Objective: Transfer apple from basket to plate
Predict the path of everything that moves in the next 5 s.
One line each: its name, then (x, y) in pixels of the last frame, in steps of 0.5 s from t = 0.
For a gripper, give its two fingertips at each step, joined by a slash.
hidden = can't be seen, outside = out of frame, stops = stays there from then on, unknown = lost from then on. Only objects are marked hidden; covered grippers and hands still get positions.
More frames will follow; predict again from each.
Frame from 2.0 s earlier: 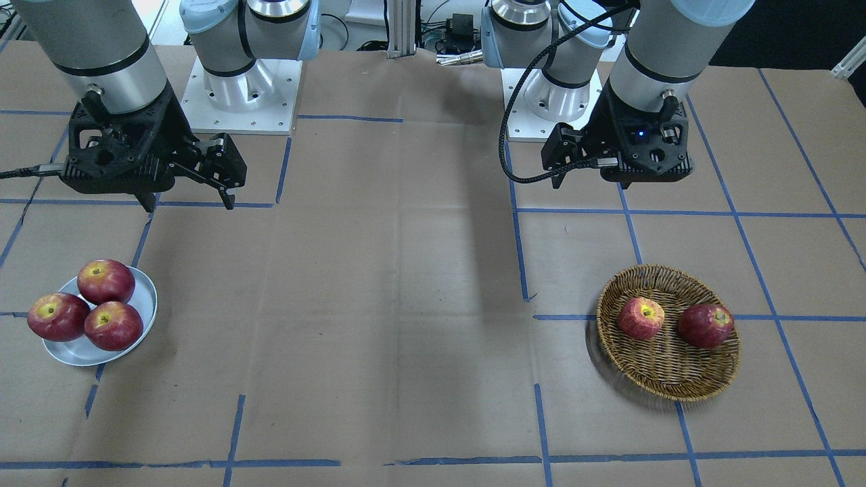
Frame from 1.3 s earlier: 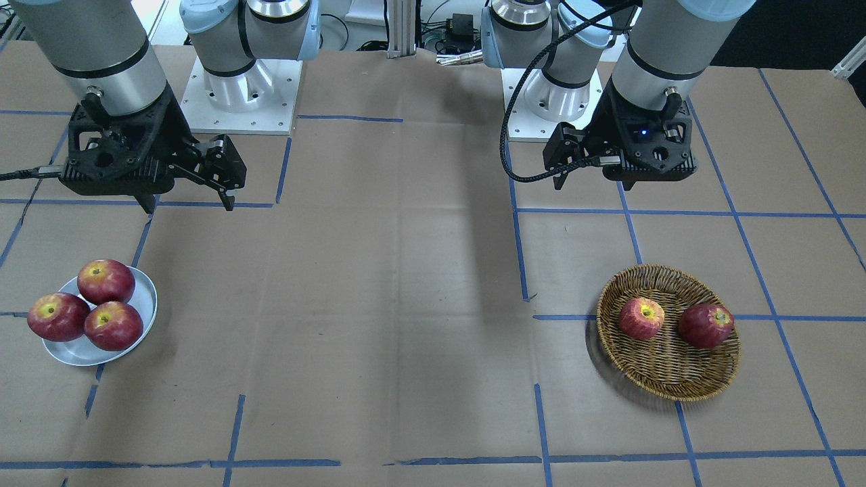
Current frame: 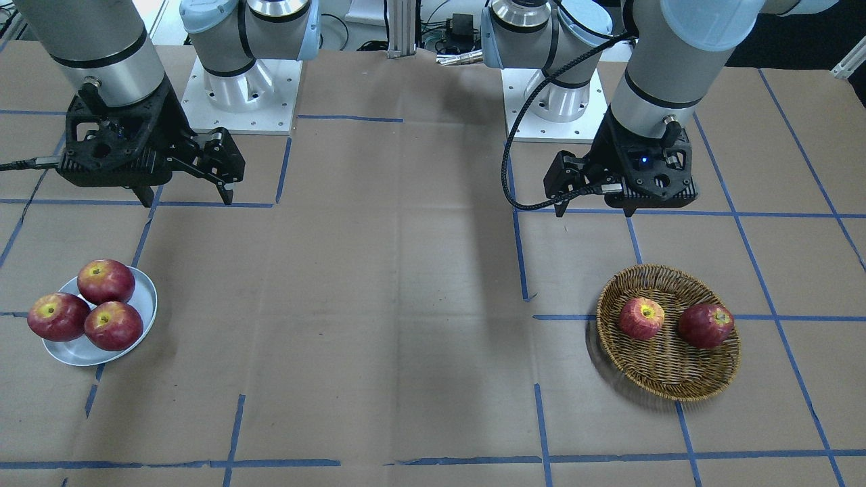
red-yellow apple: (641, 318) (641, 318) (641, 318) (641, 318) (642, 319) (644, 320) (649, 320) (605, 324) (521, 332) (437, 339) (419, 334)
robot's left gripper: (623, 214)/(561, 214) (653, 248)/(593, 246) (679, 293)/(623, 291) (686, 331)/(633, 325) (669, 330)/(622, 325) (661, 331)/(615, 325) (662, 327)/(626, 324) (655, 320)/(626, 320) (558, 317)/(529, 322) (449, 336)/(419, 342) (401, 341)/(371, 346)

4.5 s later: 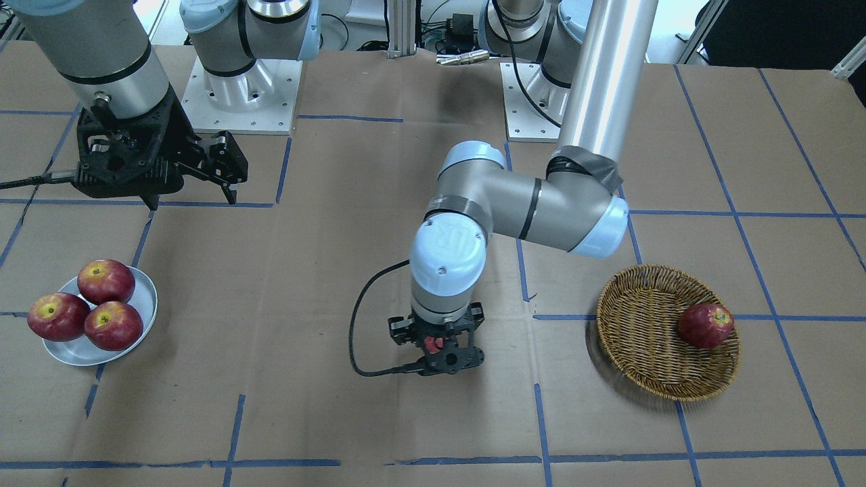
red-yellow apple: (437, 340) (419, 334) (402, 329) (392, 326) stops
robot's left gripper: (449, 336)/(420, 341) (401, 341)/(371, 346) (406, 330)/(377, 334) (407, 327)/(377, 332) (427, 318)/(378, 326) (508, 293)/(450, 297) (576, 226)/(514, 224) (612, 207)/(553, 202) (622, 172)/(562, 165) (621, 168)/(561, 161) (619, 164)/(559, 162)
robot's right gripper: (232, 200)/(160, 205) (232, 200)/(160, 205) (233, 201)/(162, 206) (233, 201)/(162, 206) (233, 201)/(162, 206) (238, 211)/(168, 215) (295, 240)/(229, 243) (379, 276)/(318, 277) (424, 301)/(369, 302) (421, 316)/(370, 317) (416, 320)/(366, 322)

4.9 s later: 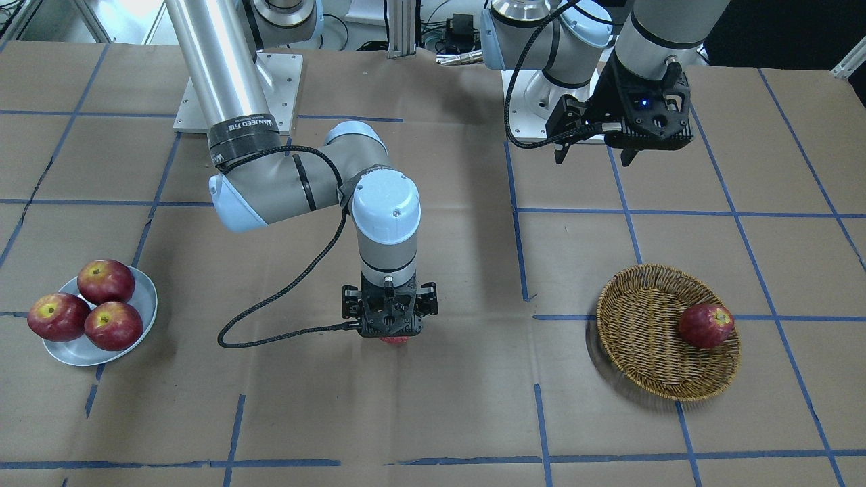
red-yellow apple: (392, 326) (392, 326) (373, 324) (326, 319) (176, 303) (118, 298) (87, 298) (72, 296) stops
robot's left gripper: (619, 164)/(560, 161) (617, 165)/(557, 163) (613, 168)/(554, 166) (604, 172)/(547, 169) stops
robot's right gripper: (415, 320)/(365, 321) (415, 322)/(368, 323) (405, 328)/(375, 329) (347, 317)/(313, 317) (202, 300)/(165, 304) (104, 290)/(68, 299) (97, 294)/(61, 303) (95, 295)/(60, 304) (98, 293)/(46, 306) (79, 281)/(11, 296) (139, 228)/(66, 240)

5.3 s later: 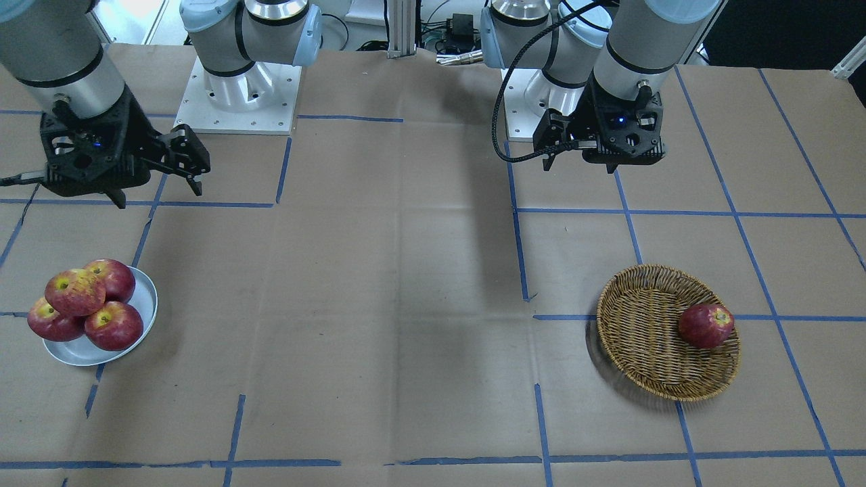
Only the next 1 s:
robot's right gripper: (194, 194)/(124, 205) (227, 185)/(158, 189) (230, 186)/(160, 190)

